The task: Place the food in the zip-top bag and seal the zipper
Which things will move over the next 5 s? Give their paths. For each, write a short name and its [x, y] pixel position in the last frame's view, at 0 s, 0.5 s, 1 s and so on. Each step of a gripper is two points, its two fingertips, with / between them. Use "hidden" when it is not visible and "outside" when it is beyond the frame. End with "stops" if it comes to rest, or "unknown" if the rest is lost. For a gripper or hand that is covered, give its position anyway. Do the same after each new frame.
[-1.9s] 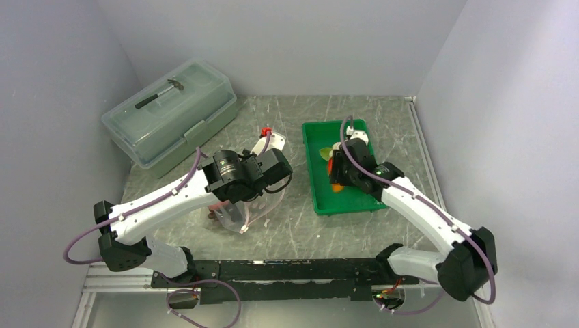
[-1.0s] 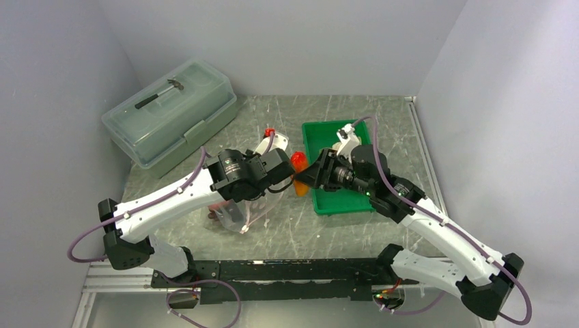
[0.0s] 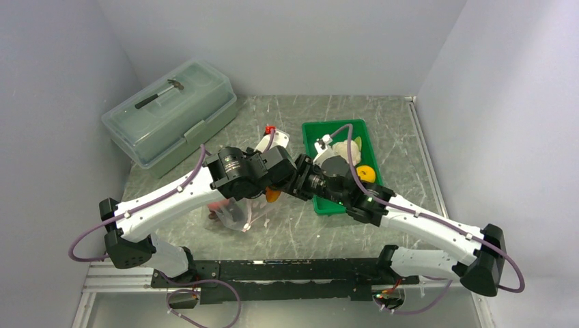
red-orange toy vegetable: [275, 184] [273, 186] [269, 191] [252, 203] stops
robot's right gripper: [269, 181]/[278, 186] [268, 184]/[278, 189] [266, 186]/[279, 191] [265, 180]/[281, 186] [287, 177]/[304, 181] [321, 177]/[344, 181] [343, 177]/[366, 184] [348, 178]/[370, 187] [351, 172]/[373, 184] [355, 172]/[375, 185] [358, 169]/[375, 182]

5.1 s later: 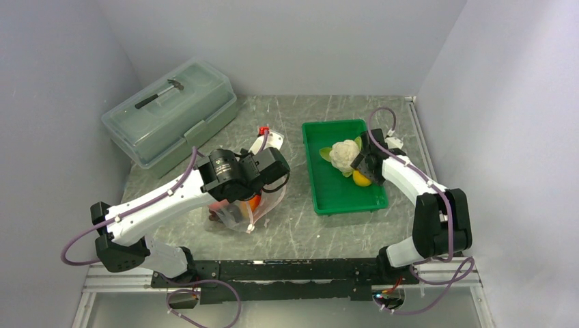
round yellow fruit: [363, 176] [357, 171] [349, 166] [332, 165] [303, 172] [280, 178] [274, 178] [271, 178] [265, 183] [255, 194] [243, 213]
robot's right gripper: [359, 169]/[374, 180] [360, 161]/[376, 173] [354, 154]/[369, 165] [331, 161]/[344, 167] [301, 172]/[313, 173] [275, 176]/[289, 176] [264, 177]/[279, 177] [257, 173]/[273, 175] stops

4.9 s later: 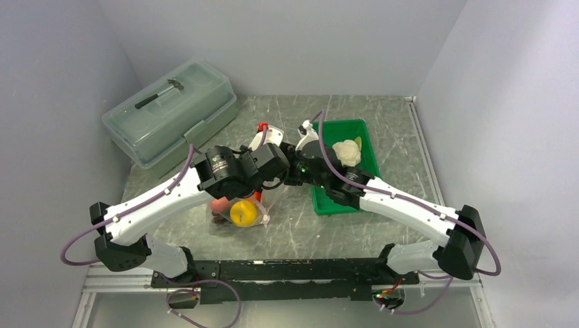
red-orange toy vegetable: [252, 202] [252, 202] [281, 204] [268, 202] [266, 200] [258, 167] [277, 183] [247, 164] [253, 187] stops
round yellow fruit: [243, 213] [242, 214] [269, 215] [257, 212] [254, 213] [248, 182] [274, 196] [243, 181] [249, 199] stops
clear zip-top bag: [247, 199] [248, 199] [273, 193] [256, 195] [251, 194] [251, 156] [263, 182] [245, 158] [246, 176] stops
pink peach: [222, 202] [221, 202] [259, 202] [244, 199] [240, 197] [239, 170] [258, 178] [226, 172] [231, 187] stops
dark grape bunch: [223, 216] [222, 216] [266, 210] [244, 212] [235, 210] [243, 171] [252, 189] [229, 176] [233, 193] stops
robot's left gripper: [251, 175]/[251, 175] [250, 173]/[250, 173] [250, 158]/[250, 158] [244, 163]/[244, 163] [237, 176]/[237, 176] [235, 127]/[235, 127] [242, 170]/[242, 170] [234, 124]/[234, 124] [238, 156]/[238, 156] stops
robot's right gripper: [255, 170]/[275, 173] [278, 170]/[297, 172] [303, 168]/[323, 170] [313, 168]/[332, 170] [313, 169]/[333, 172] [313, 169]/[333, 172] [312, 172]/[332, 174] [312, 172]/[332, 174] [313, 170]/[336, 172] [328, 160]/[357, 165] [338, 159]/[364, 167]

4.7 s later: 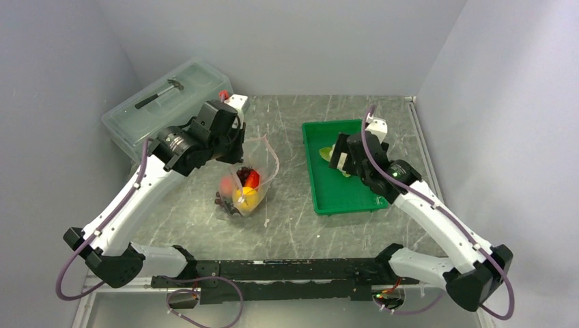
white cauliflower with green leaves: [342, 158] [342, 158] [342, 158] [342, 158] [341, 157] [341, 154] [342, 147] [335, 138] [311, 139] [285, 151] [265, 158]
robot's right gripper: [335, 157]/[363, 163] [340, 160]/[364, 168] [341, 155]/[363, 167] [340, 152]/[359, 165] [336, 153]/[355, 166] [341, 157]/[347, 161] [343, 148]/[352, 153] [338, 142]/[347, 145] [314, 146]/[324, 145] [288, 159]/[296, 156] [267, 168]/[277, 165]

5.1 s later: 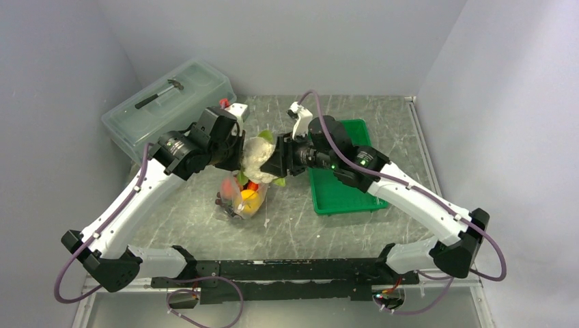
round yellow fruit: [249, 201] [251, 204] [248, 207] [243, 210] stops
white cauliflower with green leaves: [260, 159] [258, 167] [257, 172] [257, 177] [255, 181] [256, 178] [255, 179] [254, 184] [254, 189] stops
dark grape bunch: [233, 194] [231, 198] [228, 201] [223, 203] stops
robot's right gripper: [263, 168]/[273, 164] [258, 172]/[268, 169] [252, 184]/[263, 180] [251, 185]/[264, 182] [249, 190]/[268, 184] [254, 184]/[273, 178] [246, 188]/[267, 182] [246, 184]/[271, 177] [250, 177]/[277, 169] [267, 177]/[291, 172] [276, 182]/[286, 180]

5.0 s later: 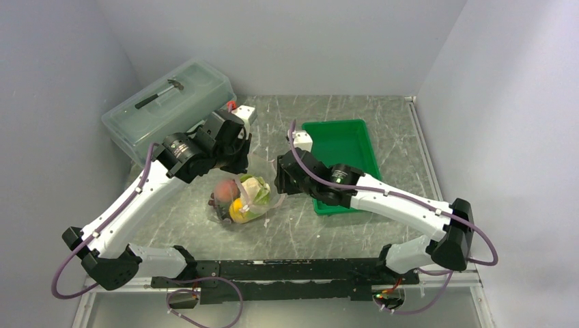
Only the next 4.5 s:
round yellow fruit: [242, 210] [243, 205] [287, 198] [258, 198] [278, 205] [280, 206] [280, 206] [278, 205] hidden hidden
white cauliflower with green leaves: [254, 190] [254, 179] [274, 172] [250, 173] [258, 184] stops
clear zip-top bag: [247, 191] [247, 187] [271, 177] [251, 176] [265, 185] stops
pink peach: [226, 191] [227, 191] [270, 196] [236, 200] [258, 213] stops
dark grape bunch: [223, 205] [225, 206] [283, 212] [244, 209] [269, 224] [270, 226] [270, 227] [268, 227] [268, 227] hidden
robot's right gripper: [276, 182]/[285, 180] [276, 168]/[276, 168] [275, 141]/[275, 141] [270, 150]/[270, 150] [263, 147]/[263, 147] [265, 154]/[274, 148] [276, 167]/[292, 156] [270, 207]/[287, 190] [259, 214]/[281, 196] [253, 208]/[275, 194]

